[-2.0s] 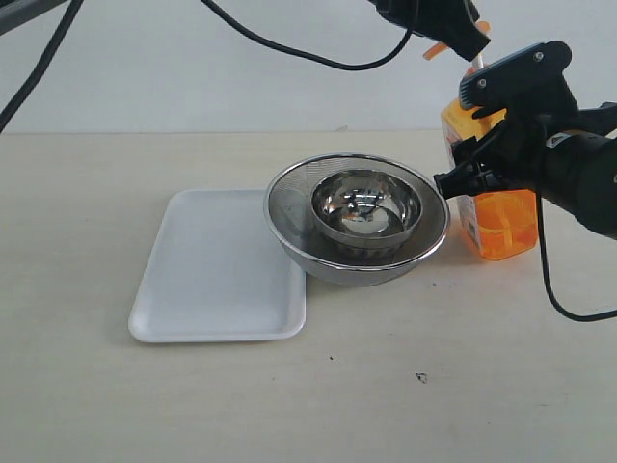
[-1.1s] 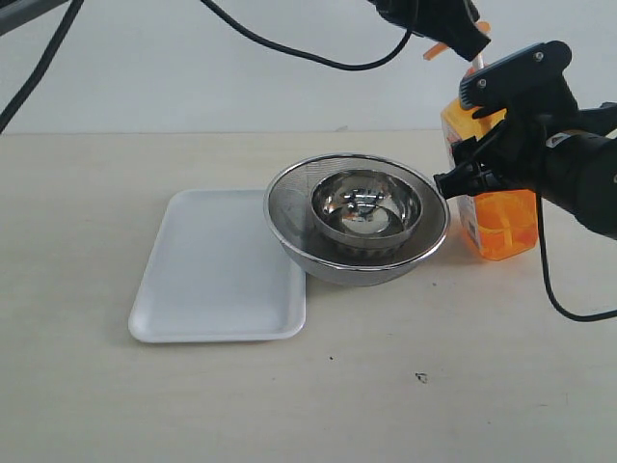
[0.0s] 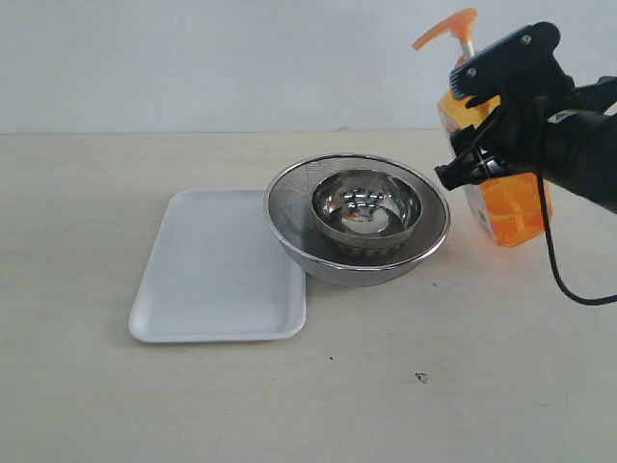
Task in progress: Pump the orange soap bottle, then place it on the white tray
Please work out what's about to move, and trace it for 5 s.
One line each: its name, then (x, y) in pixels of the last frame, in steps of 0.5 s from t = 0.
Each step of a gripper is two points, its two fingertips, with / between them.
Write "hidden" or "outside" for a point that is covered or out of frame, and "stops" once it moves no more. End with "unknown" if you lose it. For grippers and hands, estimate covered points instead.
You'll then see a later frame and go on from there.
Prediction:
orange soap pump bottle: (490, 151) (469, 64) (277, 83) (201, 100) (184, 155) (181, 167) (181, 176) (184, 182) stops
right gripper: (440, 177)/(455, 141) (425, 46)/(436, 12) (216, 21)/(236, 5) (113, 84)/(138, 45) (106, 154)/(126, 120) (105, 170)/(124, 135) (103, 177)/(117, 142) (110, 167)/(117, 133) (171, 135)/(181, 88) (284, 121)/(277, 75) (294, 116)/(308, 83)

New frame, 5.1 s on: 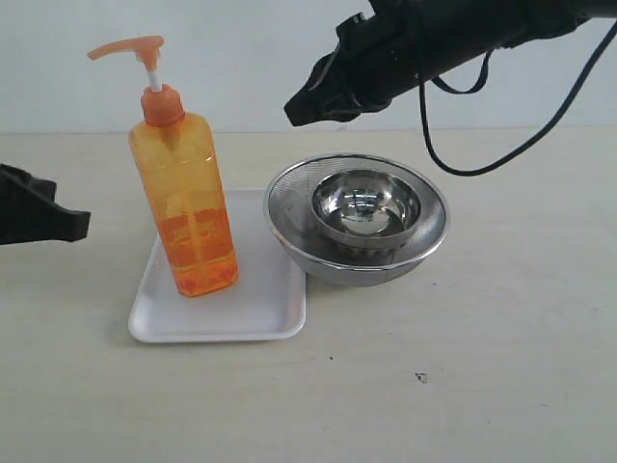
left gripper: (88, 226)/(55, 190) (88, 207)/(63, 186) (139, 202)/(128, 176) (144, 197)/(142, 166) (147, 200)/(144, 169) (136, 198)/(131, 164) (94, 179)/(87, 141) outside outside outside outside
right gripper: (289, 115)/(310, 85) (287, 168)/(258, 155) (283, 176)/(253, 159) (248, 203)/(218, 176) (248, 203)/(218, 177) (255, 198)/(229, 169) (274, 180)/(255, 149) outside outside outside outside

